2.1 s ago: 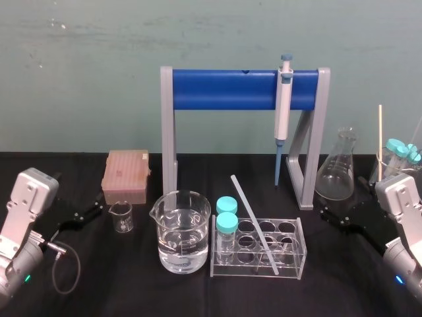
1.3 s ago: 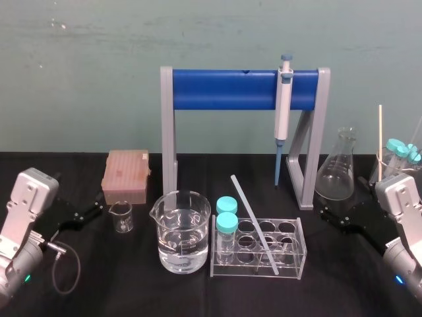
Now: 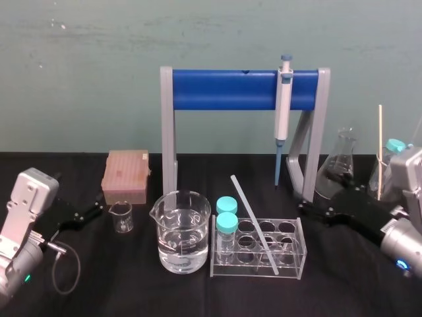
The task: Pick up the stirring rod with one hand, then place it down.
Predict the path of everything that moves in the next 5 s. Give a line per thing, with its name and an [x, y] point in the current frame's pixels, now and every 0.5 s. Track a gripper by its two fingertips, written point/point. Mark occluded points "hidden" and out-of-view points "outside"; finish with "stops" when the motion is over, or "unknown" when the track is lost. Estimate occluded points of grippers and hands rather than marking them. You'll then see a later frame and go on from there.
white stirring rod: [255, 225] [255, 225] [255, 225] [255, 225] [255, 225] [255, 225] [256, 223] [260, 210] [269, 184] [281, 153] [289, 137]
robot's right gripper: [294, 192]/[324, 171] [253, 202]/[278, 176] [228, 199]/[253, 175] [216, 200]/[241, 176] [216, 198]/[238, 176] [222, 192]/[234, 181] [229, 188]/[232, 186] [237, 171]/[239, 169] [262, 131]/[265, 128] [278, 88]/[281, 86] [279, 91]/[282, 89]

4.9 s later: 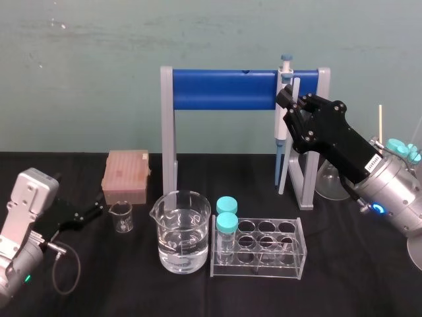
white stirring rod: [289, 136] [288, 139] [284, 140] [282, 141] [282, 142] [282, 143] [283, 143] [279, 152] [275, 163] [271, 182] [266, 198]
robot's right gripper: [279, 91]/[282, 89] [277, 95]/[280, 92] [273, 96]/[276, 93] [271, 97]/[274, 95] [270, 98]/[273, 96] [270, 100]/[273, 97] [272, 100]/[275, 97] [268, 106]/[271, 104] [263, 121]/[266, 119] [256, 144]/[258, 141] [250, 160]/[253, 158]

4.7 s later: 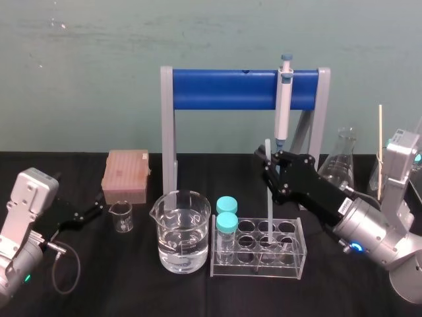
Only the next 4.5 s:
white stirring rod: [269, 192] [264, 202] [260, 211] [260, 217] [257, 222] stops
robot's right gripper: [254, 152]/[256, 150] [248, 162]/[250, 160] [243, 175]/[245, 172] [243, 180]/[245, 178] [239, 181]/[246, 175] [232, 185]/[250, 169] [251, 152]/[280, 131] [327, 163]/[365, 154] [330, 188]/[367, 180] [330, 185]/[367, 177]

